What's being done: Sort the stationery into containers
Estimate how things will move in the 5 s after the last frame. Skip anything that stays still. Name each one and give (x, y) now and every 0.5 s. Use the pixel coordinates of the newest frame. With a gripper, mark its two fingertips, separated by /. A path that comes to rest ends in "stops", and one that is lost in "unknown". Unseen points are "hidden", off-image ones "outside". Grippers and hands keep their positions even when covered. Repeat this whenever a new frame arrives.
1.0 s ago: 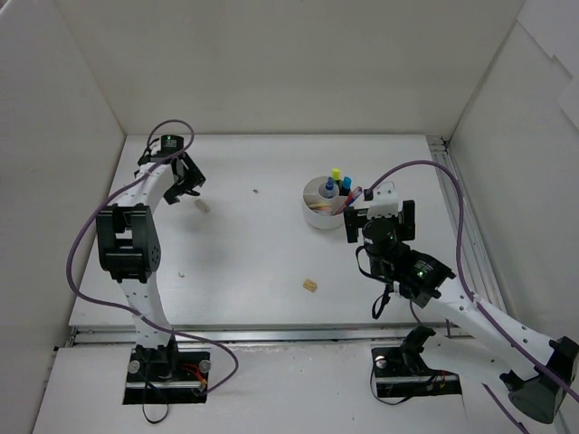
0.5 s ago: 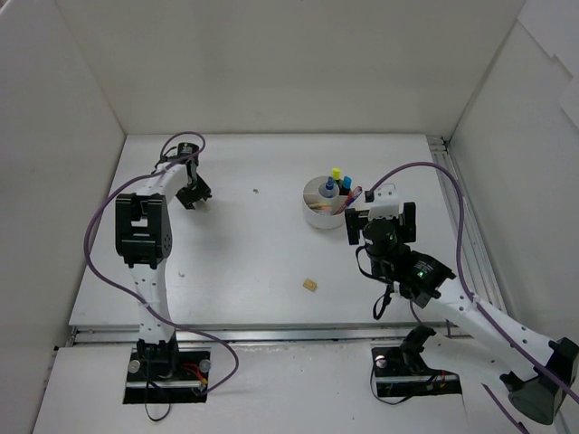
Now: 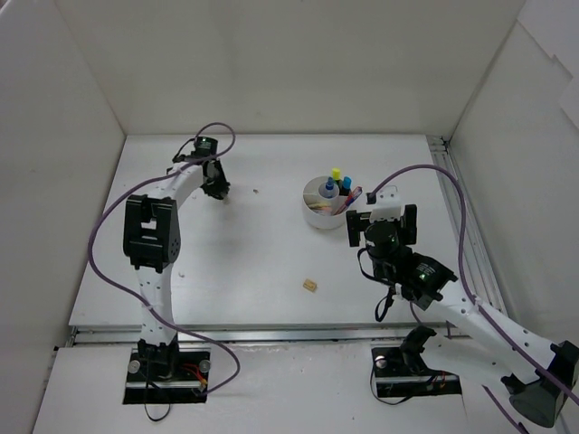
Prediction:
white eraser: (224, 197) (289, 167) (312, 167) (315, 175) (315, 180) (314, 182) (314, 185) hidden hidden hidden hidden
robot's left gripper: (226, 193)/(228, 193) (303, 153)/(305, 153) (315, 162)/(316, 163) (319, 167)/(321, 167) (318, 173)/(319, 174) (318, 172)/(320, 173) (318, 174)/(320, 174) (311, 183)/(324, 186) (272, 176)/(301, 183) (212, 232)/(242, 231) (209, 239)/(239, 236)
robot's right gripper: (360, 222)/(396, 219) (361, 224)/(397, 222) (362, 226)/(398, 224) (362, 227)/(398, 225) (361, 228)/(397, 225) (359, 228)/(395, 225) (359, 228)/(394, 225) (358, 230)/(393, 227) (319, 258)/(349, 242) (297, 293)/(318, 273) (303, 291)/(306, 289)

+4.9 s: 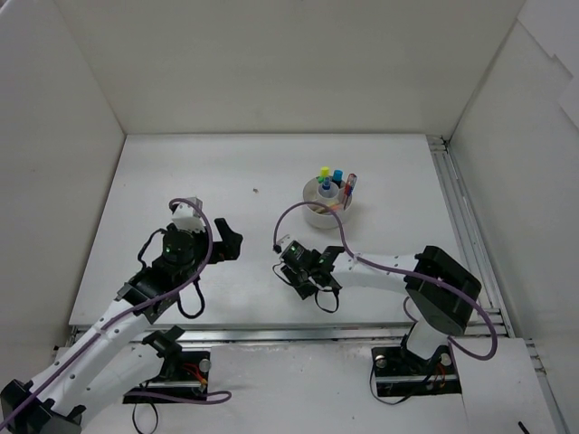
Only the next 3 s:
robot's left gripper: (210, 238)/(240, 236) (203, 238)/(234, 235) (198, 240)/(229, 235) (198, 241)/(230, 236) (197, 241)/(228, 235) (196, 241)/(227, 235) (183, 243)/(215, 236)
robot's right gripper: (302, 292)/(307, 288) (299, 261)/(302, 259) (313, 180)/(317, 179) (311, 179)/(315, 178) (308, 186)/(317, 184) (296, 185)/(326, 177) (367, 214)/(403, 219)

